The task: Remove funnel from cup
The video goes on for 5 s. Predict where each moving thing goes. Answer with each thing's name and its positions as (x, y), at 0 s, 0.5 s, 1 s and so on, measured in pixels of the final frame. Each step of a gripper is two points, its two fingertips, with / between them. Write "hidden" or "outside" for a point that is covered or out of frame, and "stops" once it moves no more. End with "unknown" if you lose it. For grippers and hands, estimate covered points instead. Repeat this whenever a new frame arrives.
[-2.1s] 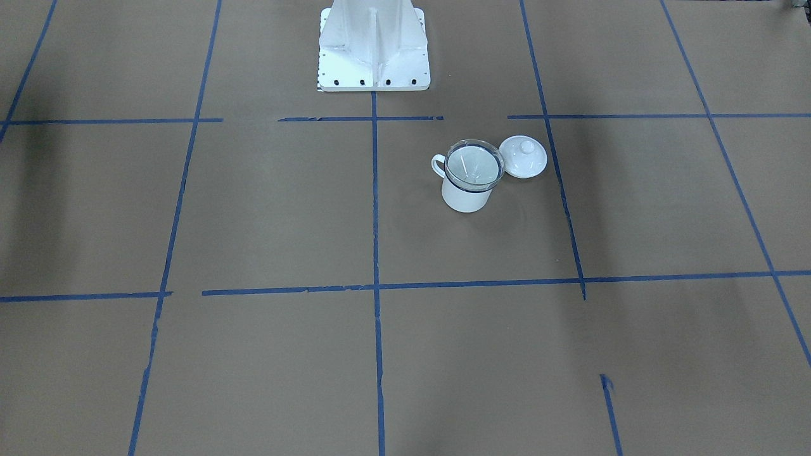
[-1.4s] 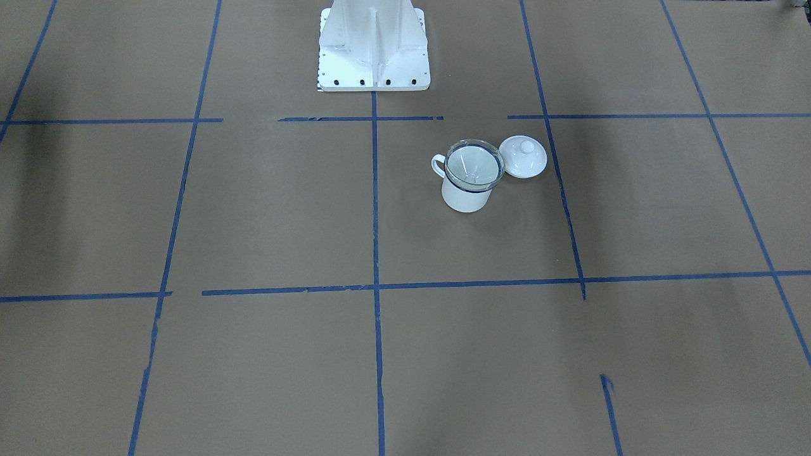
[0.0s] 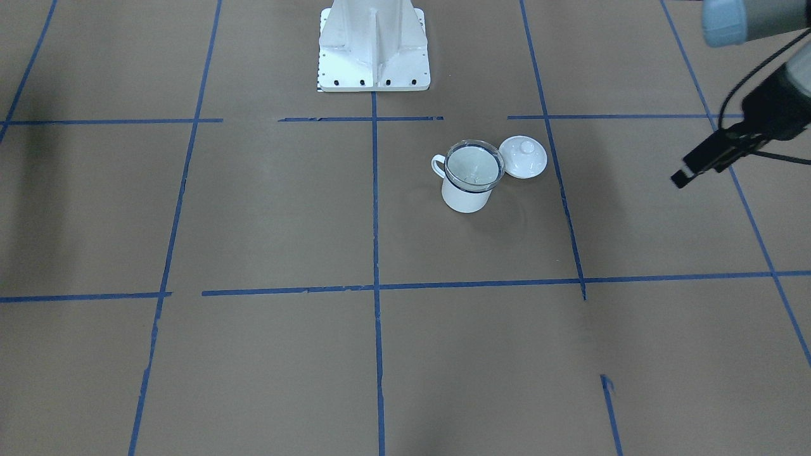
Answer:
clear glass funnel: (473, 170) (473, 170) (473, 170) (473, 170) (473, 170) (474, 170) (480, 168) (490, 161) (500, 207) (508, 296) (515, 310)
robot's left gripper: (708, 170)/(672, 183) (554, 164)/(523, 187) (495, 172)/(467, 198) (481, 169)/(457, 197) (473, 172)/(454, 194) (465, 182)/(459, 188) (465, 177)/(464, 178) (473, 162)/(471, 163) (493, 206)/(492, 207) (500, 304)/(498, 305) (524, 325)/(524, 326)

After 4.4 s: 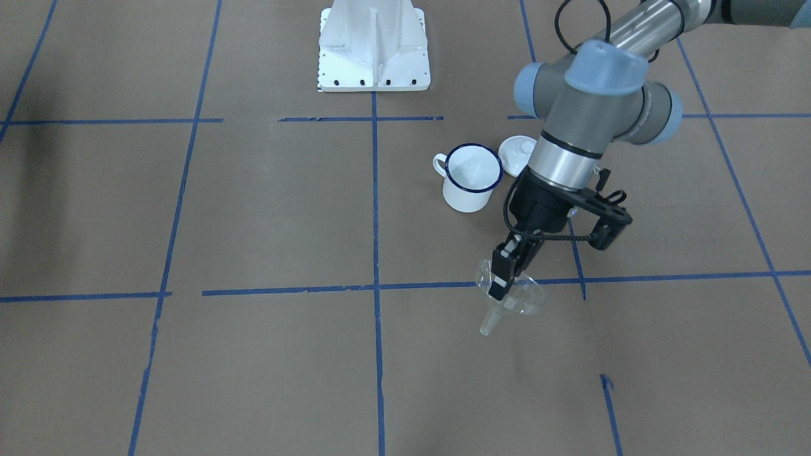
clear glass funnel: (507, 294) (514, 308) (522, 322) stops
robot's left gripper: (496, 293)/(495, 294) (523, 326)/(522, 327) (523, 322)/(522, 322) (520, 320)/(519, 321) (519, 291)/(508, 301) (547, 206)/(529, 226) (546, 139)/(524, 159) (534, 127)/(513, 145) (533, 132)/(512, 149) (534, 139)/(515, 154) (535, 143)/(518, 156)

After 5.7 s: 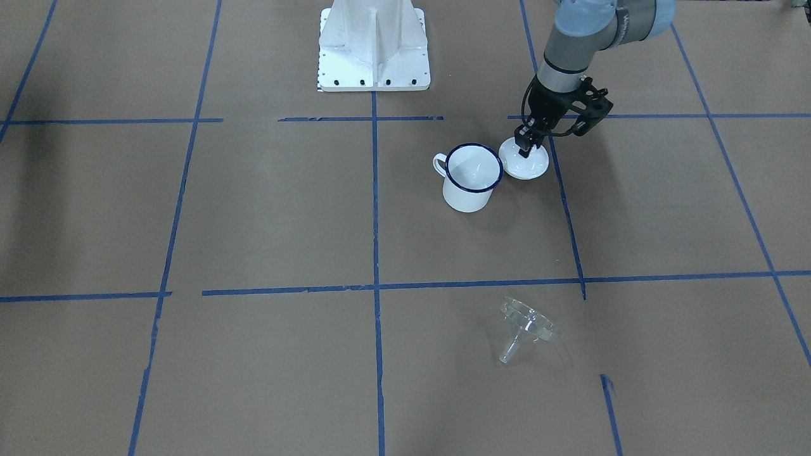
white round lid: (523, 158) (535, 145) (516, 149) (494, 157) (480, 161) (478, 163) stops
robot's left gripper: (548, 145)/(539, 153) (544, 130)/(533, 139) (500, 139)/(488, 149) (493, 145)/(482, 155) (488, 150)/(476, 160) (487, 152)/(475, 162) (487, 153)/(475, 162) (492, 143)/(467, 164) (529, 147)/(489, 164) (700, 171)/(651, 174) outside/(810, 169)

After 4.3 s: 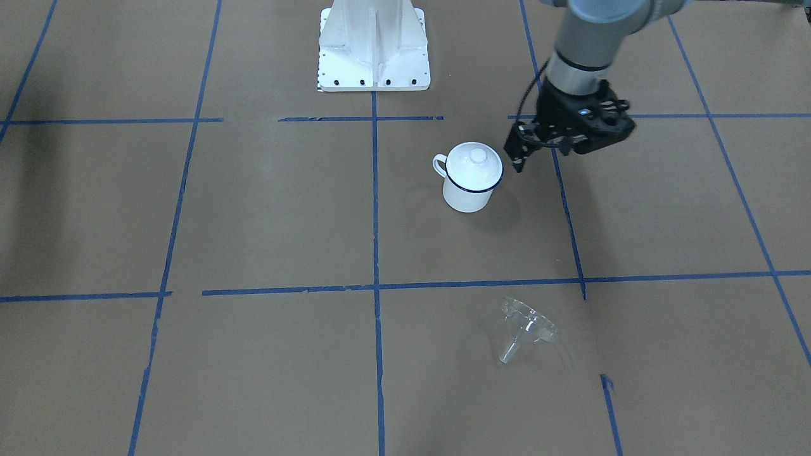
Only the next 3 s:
robot's left gripper: (620, 164)/(574, 173) (802, 175)/(749, 171) outside outside outside outside outside

